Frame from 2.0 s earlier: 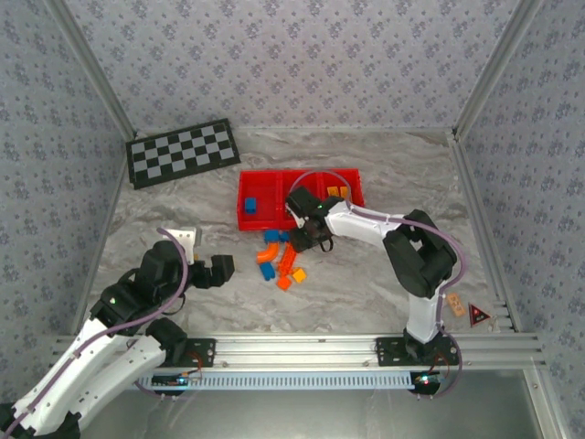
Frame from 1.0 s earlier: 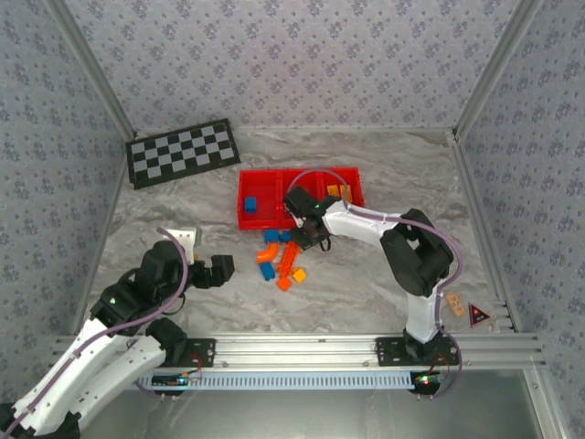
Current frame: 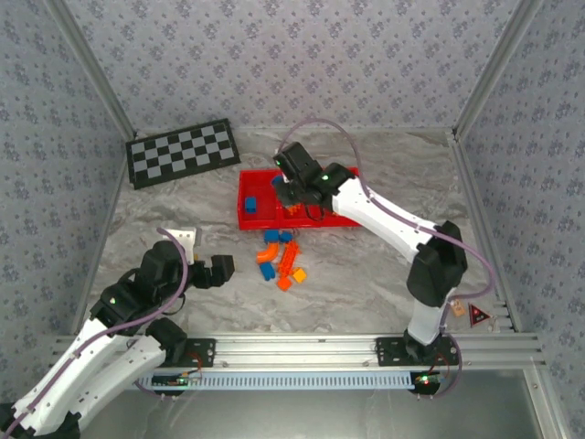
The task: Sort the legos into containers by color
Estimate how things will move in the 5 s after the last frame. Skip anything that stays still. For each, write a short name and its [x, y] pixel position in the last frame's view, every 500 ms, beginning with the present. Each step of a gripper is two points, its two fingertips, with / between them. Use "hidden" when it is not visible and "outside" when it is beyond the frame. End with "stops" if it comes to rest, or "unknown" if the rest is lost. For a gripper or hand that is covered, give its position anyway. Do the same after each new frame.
blue lego brick: [278, 182] hidden hidden hidden [266, 210] stops
long orange lego piece: [288, 259] [288, 259] [288, 259] [288, 259] [288, 259] [288, 259] [288, 259] [288, 259] [287, 259] [285, 255] [281, 242]
robot's right gripper: [285, 191]/[289, 190] [267, 189]/[271, 189] [265, 197]/[268, 197] [256, 203]/[265, 201] [254, 198]/[268, 196] [260, 190]/[281, 187] [284, 217]/[313, 219] [279, 241]/[302, 249] [282, 246]/[302, 254] [282, 253]/[298, 259] [283, 253]/[292, 257]

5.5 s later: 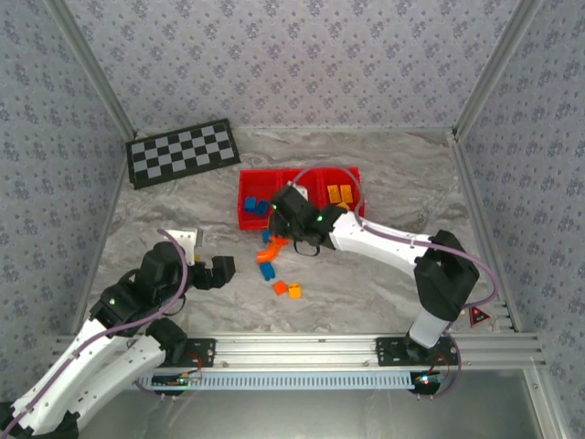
long orange lego piece: [278, 230] [295, 187] [301, 194] [305, 197] [301, 200] stops
robot's right gripper: [276, 223]/[285, 224] [293, 184]/[302, 184] [300, 188]/[309, 186] [302, 193]/[313, 191] [298, 192]/[312, 190] [296, 192]/[315, 190] [305, 218]/[337, 220] [292, 277]/[325, 277] [282, 296]/[309, 293] [291, 295]/[307, 292] [288, 293]/[304, 290]

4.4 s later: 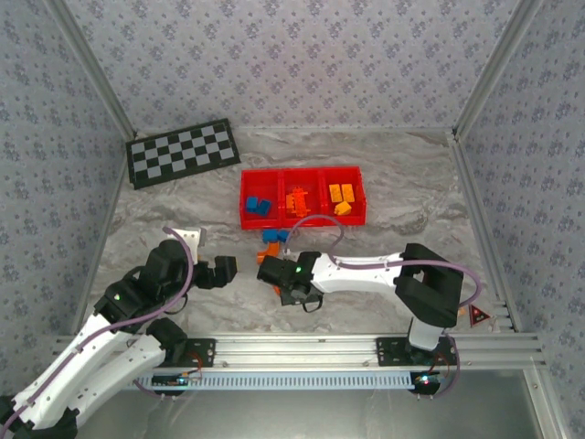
robot's right gripper: [291, 295]/[307, 292] [288, 293]/[305, 290] [291, 290]/[304, 288] [299, 282]/[309, 281] [329, 223]/[339, 222] [333, 189]/[342, 188] [329, 187]/[344, 186] [323, 179]/[343, 178] [298, 230]/[331, 225] [265, 272]/[297, 264] [254, 275]/[279, 268]

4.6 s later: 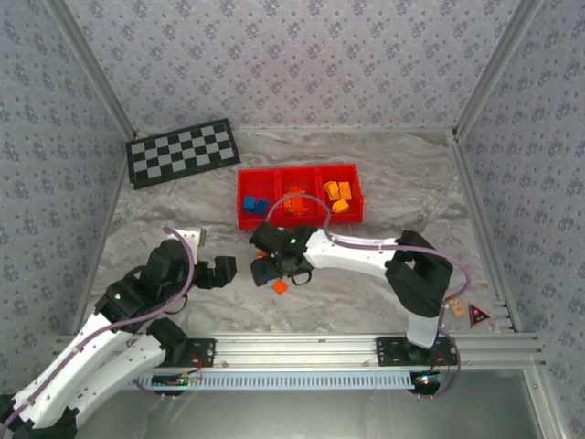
blue lego brick: [267, 271] hidden hidden hidden hidden hidden hidden [257, 193] stops
robot's left gripper: [199, 258]/[231, 260] [193, 257]/[226, 258] [188, 257]/[221, 257] stops
robot's right gripper: [263, 275]/[295, 266] [254, 275]/[278, 268] [259, 276]/[273, 272] [256, 264]/[266, 260] [258, 199]/[268, 196] [258, 189]/[268, 187] [252, 188]/[264, 185] [255, 187]/[270, 183] [272, 203]/[292, 197] [291, 237]/[307, 225] [284, 250]/[296, 236]

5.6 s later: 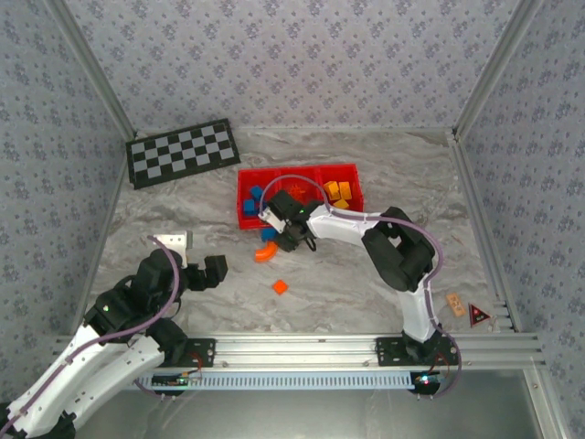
blue lego brick: hidden [279, 225] [265, 202] [255, 191] [257, 197] [260, 201] [261, 202] [261, 202] hidden hidden hidden
robot's left gripper: [187, 258]/[221, 257] [188, 259]/[221, 258] [188, 259]/[221, 258] [188, 259]/[221, 258] [188, 259]/[221, 258] [189, 259]/[223, 258] [210, 264]/[243, 267] [240, 243]/[272, 248] [261, 231]/[286, 234] [257, 228]/[279, 228] [258, 234]/[274, 233]
robot's right gripper: [284, 242]/[290, 235] [287, 237]/[290, 234] [274, 207]/[276, 204] [259, 198]/[261, 196] [260, 201]/[268, 194] [260, 207]/[274, 194] [297, 197]/[327, 183] [329, 195]/[360, 186] [324, 197]/[353, 187] [324, 203]/[353, 192] [325, 204]/[354, 193]

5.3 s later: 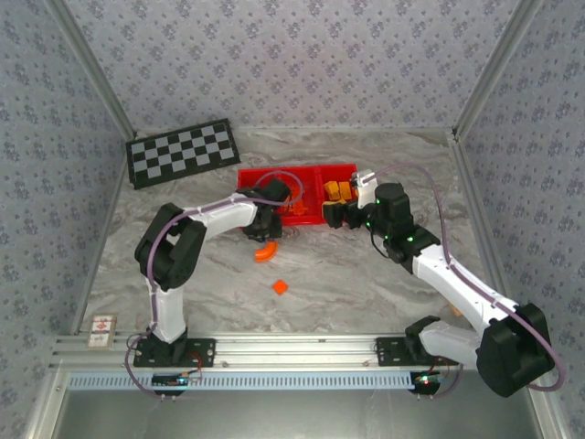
blue lego brick: hidden [266, 231] hidden hidden [263, 185] stops
robot's left gripper: [259, 234]/[272, 233] [254, 226]/[268, 225] [250, 188]/[264, 186] [252, 182]/[265, 180] [254, 177]/[271, 175] [237, 186]/[269, 184] [255, 235]/[283, 249] [257, 243]/[280, 259] [254, 244]/[274, 252] [259, 246]/[273, 248] [258, 248]/[270, 249]
robot's right gripper: [327, 203]/[356, 193] [327, 202]/[357, 192] [328, 202]/[357, 192] [330, 202]/[359, 193] [330, 202]/[360, 193] [330, 203]/[359, 194] [327, 205]/[356, 197] [350, 202]/[382, 199] [358, 198]/[391, 198] [360, 199]/[393, 200] [360, 207]/[393, 209]

